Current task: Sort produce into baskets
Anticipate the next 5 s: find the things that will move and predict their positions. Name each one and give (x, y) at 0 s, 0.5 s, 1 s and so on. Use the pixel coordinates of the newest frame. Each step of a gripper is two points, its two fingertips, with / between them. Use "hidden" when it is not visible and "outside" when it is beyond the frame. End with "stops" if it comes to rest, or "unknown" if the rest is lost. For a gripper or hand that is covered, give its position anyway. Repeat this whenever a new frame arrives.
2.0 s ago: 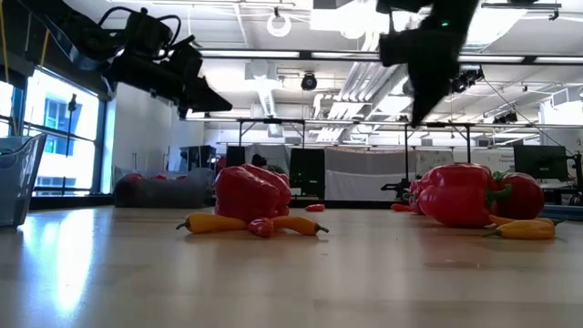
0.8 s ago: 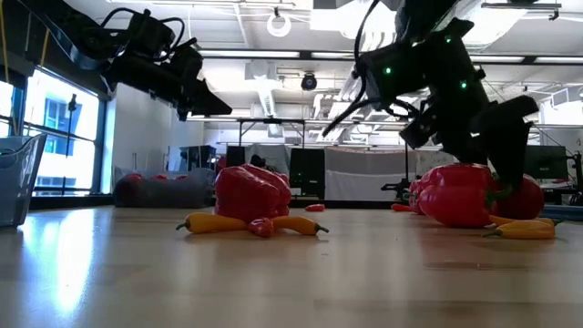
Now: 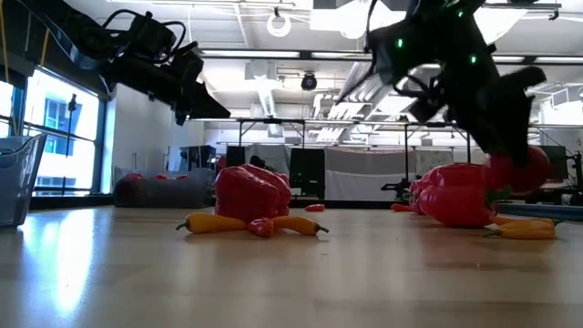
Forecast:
round red tomato: (520, 169) (382, 131) (262, 123) (221, 131) (194, 141) (193, 150) (188, 172) (188, 188) (191, 191) stops
robot's left gripper: (231, 115)/(231, 115) (228, 117)/(228, 117) (222, 114)/(222, 114) (207, 107)/(207, 107) (204, 108)/(204, 108) (204, 108)/(204, 108) (205, 108)/(205, 108) (204, 114)/(204, 114) (210, 113)/(210, 113) (214, 110)/(214, 110) (228, 115)/(228, 115)
robot's right gripper: (520, 162)/(503, 162) (376, 123)/(382, 127) (258, 114)/(270, 120) (207, 117)/(222, 122) (186, 132)/(201, 137) (187, 142)/(203, 147) (185, 145)/(206, 151) (190, 145)/(204, 148) (200, 161)/(201, 161) (225, 132)/(225, 132) (252, 133)/(252, 133)

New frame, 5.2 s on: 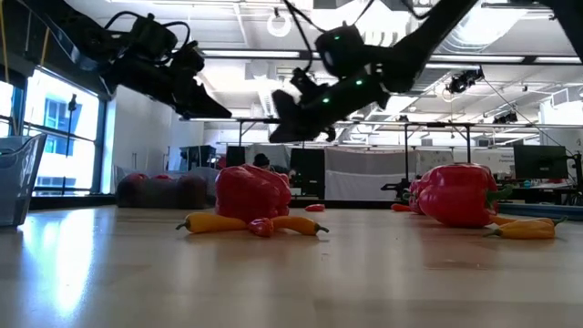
red bell pepper: (459, 195) (459, 195) (459, 195) (459, 195) (459, 195) (461, 193) (470, 183) hidden hidden hidden hidden
robot's left gripper: (232, 116)/(232, 116) (241, 123)/(241, 123) (244, 115)/(244, 115) (241, 107)/(241, 107) (239, 106)/(239, 106) (241, 104)/(241, 104) (245, 112)/(245, 112) (246, 118)/(246, 118) stops
robot's right gripper: (269, 139)/(269, 139) (302, 128)/(302, 128) (314, 140)/(315, 140) (419, 119)/(442, 125) (433, 147)/(463, 152) (438, 188)/(465, 190) (457, 155)/(474, 158) outside outside outside outside

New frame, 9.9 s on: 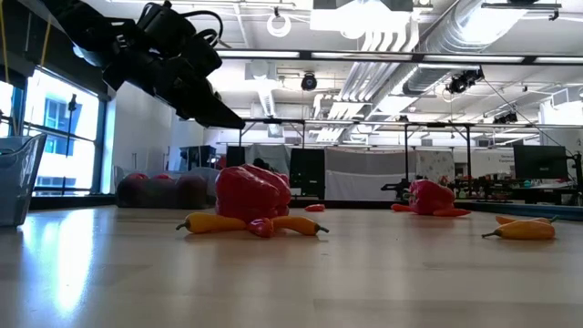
red bell pepper: (431, 198) (431, 198) (431, 198) (431, 198) (431, 198) (431, 198) (431, 198) (431, 198) (431, 198) (437, 198) (443, 198)
robot's right gripper: outside outside outside outside outside outside outside (427, 182)/(427, 182) (412, 163)/(410, 161) (428, 189)/(417, 185) (434, 193)/(423, 190)

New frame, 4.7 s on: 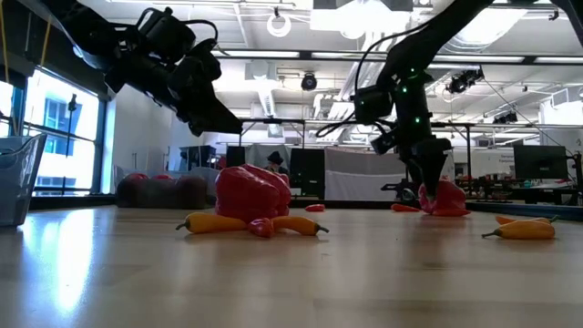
red bell pepper: (442, 198) (443, 198) (439, 197) (439, 196) (434, 188) (428, 181) (460, 119) hidden hidden hidden hidden
robot's left gripper: (243, 131)/(242, 127) (241, 135)/(241, 132) (237, 140)/(237, 137) (237, 140)/(237, 137) (237, 141)/(237, 138) (237, 141)/(237, 138) (236, 143)/(236, 140) (239, 136)/(239, 135) (239, 135)/(239, 135) (237, 133)/(237, 133) (224, 142)/(224, 142)
robot's right gripper: (431, 195)/(420, 191) (431, 193)/(424, 190) (421, 193)/(417, 191) (433, 187)/(415, 184) (435, 202)/(426, 201) (415, 195)/(415, 194) (408, 121)/(408, 121) (545, 47)/(545, 47) outside outside (439, 105)/(451, 109)

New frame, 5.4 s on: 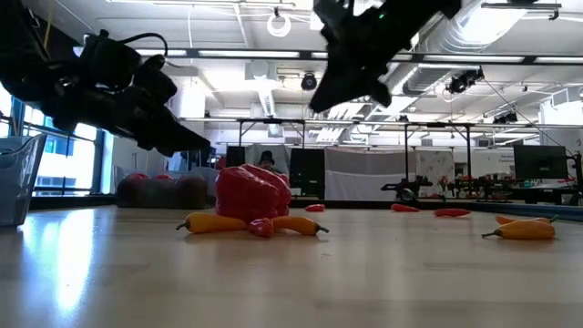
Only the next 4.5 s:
red bell pepper: (251, 195) (255, 194) (259, 193) (276, 167) (311, 102) (376, 51) hidden hidden hidden hidden
robot's left gripper: (210, 147)/(210, 147) (207, 149)/(207, 149) (207, 151)/(207, 151) (204, 155)/(204, 155) (204, 156)/(204, 156) (203, 159)/(203, 159) stops
robot's right gripper: (311, 109)/(312, 111) (272, 118)/(292, 142) (234, 154)/(272, 165) (237, 204)/(272, 197) (248, 147)/(275, 154) (464, 13)/(495, 37) outside outside outside (392, 162)/(393, 162)

